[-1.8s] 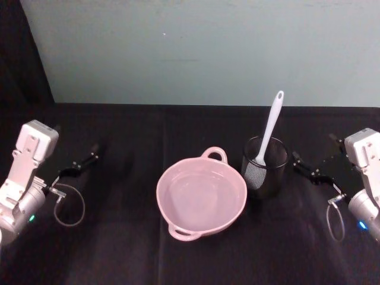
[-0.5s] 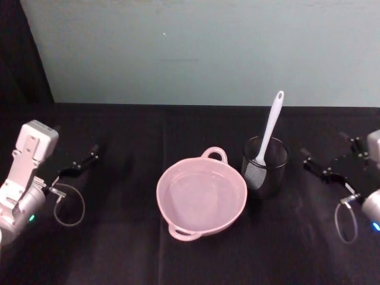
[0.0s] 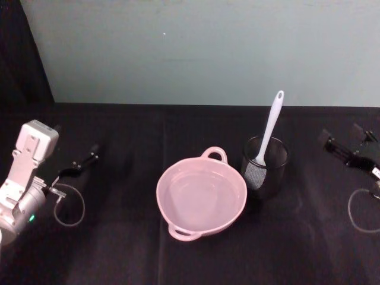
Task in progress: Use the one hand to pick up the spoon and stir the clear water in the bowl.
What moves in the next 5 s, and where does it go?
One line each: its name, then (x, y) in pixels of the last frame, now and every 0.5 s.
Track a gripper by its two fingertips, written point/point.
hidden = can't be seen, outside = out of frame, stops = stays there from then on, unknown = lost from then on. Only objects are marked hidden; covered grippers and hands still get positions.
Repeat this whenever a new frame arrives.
robot's right gripper: (323, 136)/(352, 130) (307, 123)/(321, 128) (279, 122)/(292, 125) (267, 117)/(280, 120) (264, 115)/(275, 119) (263, 115)/(273, 118) (262, 116)/(272, 119) (261, 118)/(272, 120) (262, 117)/(270, 120) (266, 118)/(268, 119) (267, 119)/(269, 119)

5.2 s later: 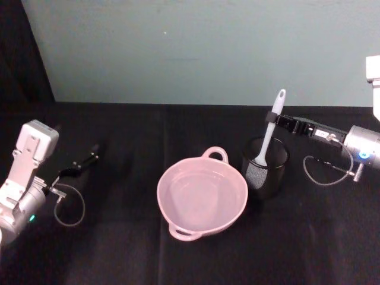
white spatula: (266, 143) (277, 123) (249, 127) (221, 130) (193, 133) (190, 143) (187, 152) (185, 156) (183, 170) (184, 159) (201, 157)
robot's right gripper: (268, 118)/(270, 118) (275, 102)/(278, 100) (266, 72)/(269, 69) (207, 83)/(209, 79) (188, 116)/(190, 112) (181, 137)/(184, 132) (182, 136)/(184, 132) (180, 140)/(182, 136) (176, 162)/(178, 157) (177, 144)/(179, 140) (198, 145)/(200, 140)

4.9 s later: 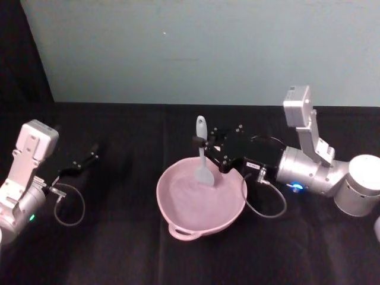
white spatula: (202, 153) (193, 165) (183, 154) (207, 148) (201, 158) (201, 146) (205, 145) (199, 160) (182, 154) (201, 143) (201, 143)
robot's right gripper: (196, 142)/(199, 138) (183, 158)/(185, 153) (173, 139)/(175, 135) (205, 134)/(208, 130) (183, 151)/(186, 146) (174, 133)/(177, 129) (203, 126)/(206, 122) (190, 148)/(193, 143) (169, 140)/(172, 136) (192, 125)/(195, 121) (202, 141)/(205, 137)

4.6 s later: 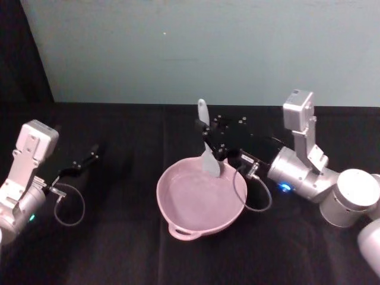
white spatula: (207, 141) (199, 144) (192, 147) (197, 149) (200, 157) (185, 158) (195, 149) (198, 154) (170, 164) (186, 144) (210, 151)
robot's right gripper: (198, 125)/(202, 121) (198, 146)/(201, 142) (170, 145)/(173, 141) (192, 130)/(195, 126) (197, 144)/(200, 140) (167, 146)/(170, 141) (189, 129)/(192, 125) (195, 143)/(198, 139) (160, 151)/(163, 146) (174, 128)/(177, 124) (198, 134)/(202, 130)

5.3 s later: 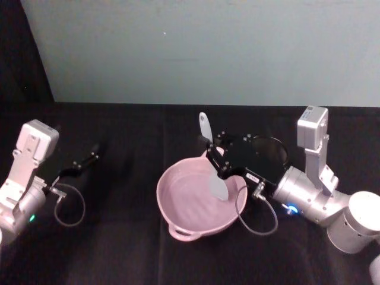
white spatula: (212, 159) (218, 173) (217, 165) (205, 160) (202, 162) (192, 171) (188, 153) (186, 156) (184, 167) (193, 164) (204, 158)
robot's right gripper: (200, 141)/(204, 138) (207, 157)/(210, 153) (212, 158)/(215, 154) (191, 144)/(194, 139) (194, 150)/(197, 146) (184, 160)/(187, 155) (174, 141)/(177, 137) (207, 132)/(210, 128) (184, 156)/(187, 151) (176, 140)/(179, 135) (199, 138)/(202, 134)

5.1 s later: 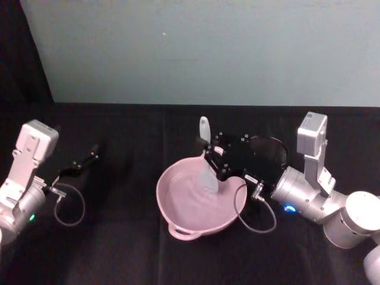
white spatula: (207, 157) (207, 157) (207, 157) (207, 156) (206, 147) (220, 130) (262, 113) (286, 109) (282, 117) (278, 126) (275, 135)
robot's right gripper: (198, 143)/(201, 138) (168, 150)/(171, 145) (186, 130)/(189, 126) (198, 142)/(201, 137) (190, 136)/(194, 132) (216, 107)/(219, 104) (274, 80)/(278, 79) (299, 82)/(303, 81) (296, 88)/(299, 88) (285, 101)/(288, 101) (281, 112)/(284, 112)

